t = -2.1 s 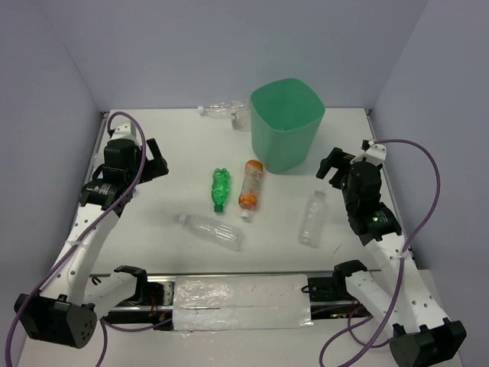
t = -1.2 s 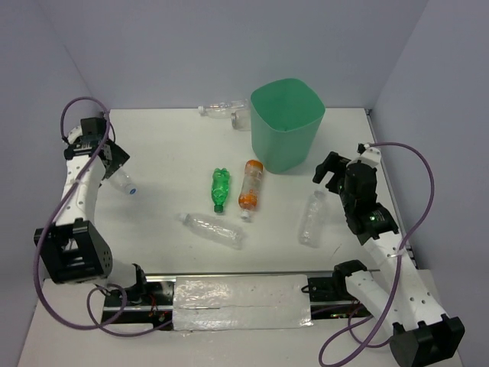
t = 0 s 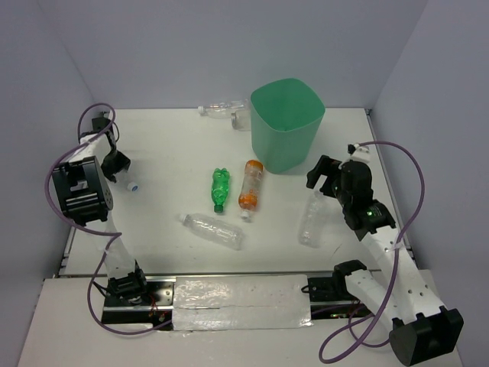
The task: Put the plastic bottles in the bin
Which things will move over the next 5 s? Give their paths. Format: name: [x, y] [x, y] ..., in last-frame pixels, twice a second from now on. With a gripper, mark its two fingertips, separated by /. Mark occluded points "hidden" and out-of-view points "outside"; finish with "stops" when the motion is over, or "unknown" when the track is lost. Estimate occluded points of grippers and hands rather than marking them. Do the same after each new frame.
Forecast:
clear bottle with blue-and-white cap: [116, 171] [195, 89] [243, 71] [269, 62] [288, 60] hidden hidden [294, 128] stops
clear bottle with blue-and-white cap: [212, 230] [212, 231] [210, 233] [211, 232] [212, 231] [211, 233] [211, 234] [212, 231] [212, 232] [211, 234] [203, 214]
robot's left gripper: [114, 181]/[124, 172] [182, 105]/[197, 102] [236, 87]/[251, 89] [261, 76]/[273, 82] [289, 66]/[299, 72] [283, 73]/[297, 81] [246, 82]/[267, 85] [166, 182]/[191, 169] [170, 234]/[189, 214] [186, 239]/[200, 217] [195, 232]/[202, 219]
robot's right gripper: [309, 173]/[334, 181] [313, 170]/[338, 178] [321, 176]/[347, 184] [310, 146]/[334, 147] [331, 170]/[355, 171] [333, 178]/[358, 183] [333, 177]/[359, 183] [297, 183]/[323, 186] [259, 205]/[284, 200] stops

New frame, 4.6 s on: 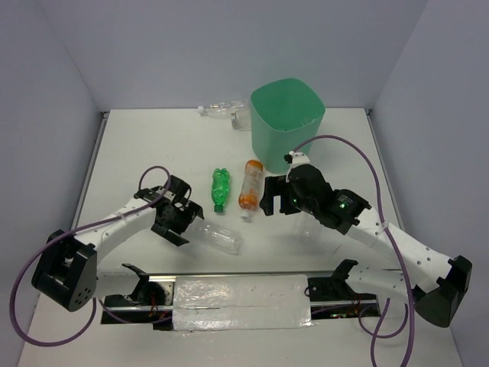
clear bottle with blue-and-white cap: [211, 234] [202, 211] [204, 134] [248, 79] [266, 106] [275, 131] stops
clear bottle with white cap: [313, 217] [313, 217] [313, 217] [313, 217] [313, 217] [313, 217] [313, 215] [317, 193] [316, 117] [295, 88] [287, 113]
robot's left gripper: [187, 240]/[201, 218] [193, 233]/[201, 219] [181, 122]/[196, 113] [233, 55]/[250, 57] [270, 57]/[284, 61] [267, 74]/[288, 81] [194, 97]/[222, 101] [163, 157]/[192, 155] [176, 179]/[202, 174] [187, 195]/[211, 189] [201, 186]/[224, 181]
robot's right gripper: [261, 204]/[286, 199] [261, 203]/[287, 199] [276, 189]/[303, 188] [318, 184]/[343, 195] [312, 217]/[332, 234] [305, 214]/[325, 230] [298, 213]/[319, 224] [306, 206]/[315, 211] [330, 110]/[342, 117] [284, 84]/[299, 89] [285, 87]/[312, 96]

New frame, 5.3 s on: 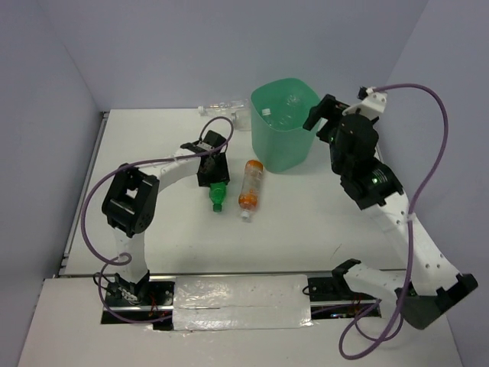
green plastic bottle: [219, 188] [227, 122] [260, 70] [275, 124] [272, 128] [271, 127] [270, 127] [270, 127] hidden hidden hidden
orange-labelled bottle: [251, 187] [251, 187] [251, 187] [251, 187] [251, 187] [247, 189] [306, 92] [289, 111] [272, 118] [273, 124] [273, 125]
robot's left gripper: [210, 185]/[225, 182] [219, 124]/[234, 122] [255, 62]/[268, 60] [271, 87]/[291, 85] [203, 58]/[231, 58] [169, 125]/[199, 123] [159, 148]/[184, 138] [179, 156]/[195, 138] [193, 111]/[208, 96] [201, 121]/[216, 111] [203, 125]/[212, 108]
robot's right gripper: [313, 108]/[341, 119] [318, 161]/[345, 172] [298, 201]/[320, 211] [281, 202]/[303, 212] [241, 187]/[264, 194] [240, 192]/[253, 195] [286, 102]/[303, 108] [282, 80]/[303, 87] [290, 85]/[319, 94] [305, 96]/[335, 106] [299, 101]/[329, 111]

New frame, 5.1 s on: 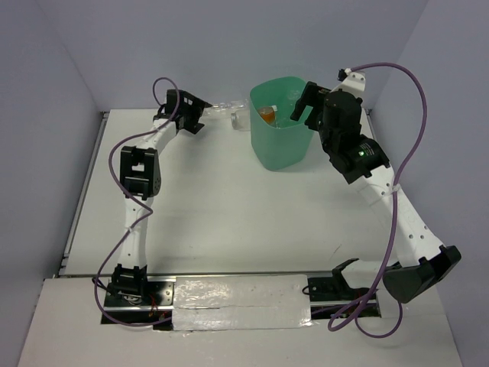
clear bottle with blue-and-white cap: [225, 109] [225, 109] [225, 109] [225, 109] [226, 110] [225, 112] [231, 88] [239, 59] [277, 83] [284, 100] [280, 113]
robot's left gripper: [203, 124]/[210, 106] [211, 118]/[212, 98] [211, 121]/[212, 101] [214, 118]/[213, 98] [216, 116]/[214, 102] [213, 118]/[212, 105] [194, 70]/[197, 56] [204, 29]/[217, 24] [261, 69]/[274, 69] [273, 89]/[290, 90] [241, 67]/[263, 63]
robot's right gripper: [299, 102]/[329, 111] [298, 105]/[328, 114] [297, 107]/[327, 115] [296, 108]/[326, 116] [295, 109]/[324, 117] [295, 109]/[324, 118] [297, 112]/[326, 121] [321, 128]/[351, 139] [335, 144]/[364, 157] [333, 148]/[362, 160] [330, 148]/[360, 161]

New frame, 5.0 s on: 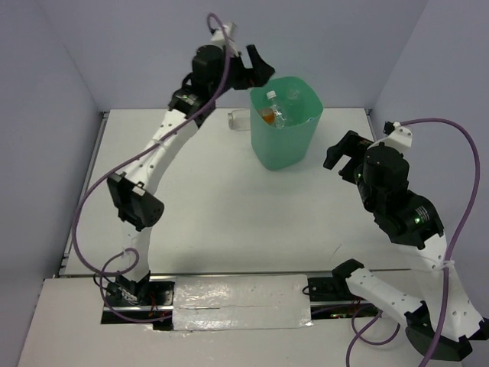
robot's left gripper: [248, 71]/[271, 68] [191, 101]/[202, 83] [207, 122]/[216, 108] [215, 122]/[222, 108] [228, 117]/[232, 102] [231, 116]/[235, 102] [233, 120]/[238, 107] [235, 124]/[242, 113] [239, 128]/[249, 118] [241, 129]/[249, 121] [233, 123]/[242, 116]
robot's right gripper: [330, 148]/[360, 161] [326, 149]/[355, 161] [315, 148]/[345, 158] [311, 148]/[340, 157] [309, 147]/[338, 156] [306, 147]/[336, 156] stops

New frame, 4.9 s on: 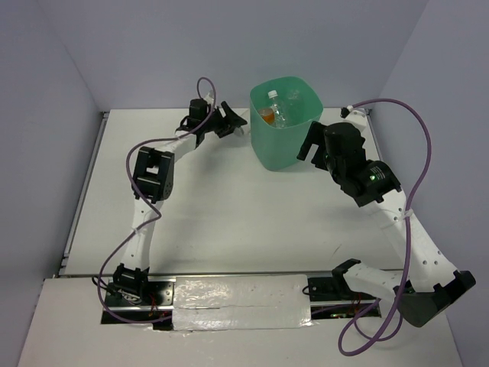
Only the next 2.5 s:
clear wide-mouth jar: [247, 124] [220, 77] [263, 65] [282, 92] [291, 109] [291, 109]
robot's left gripper: [236, 129]/[245, 122] [205, 86]/[218, 79] [243, 70]/[260, 70] [263, 97]/[279, 97] [232, 52]/[254, 54] [129, 106]/[159, 101]
robot's right gripper: [303, 147]/[332, 156] [304, 146]/[333, 156] [310, 145]/[339, 156] [318, 146]/[347, 158] [327, 149]/[356, 162] [339, 155]/[369, 169]

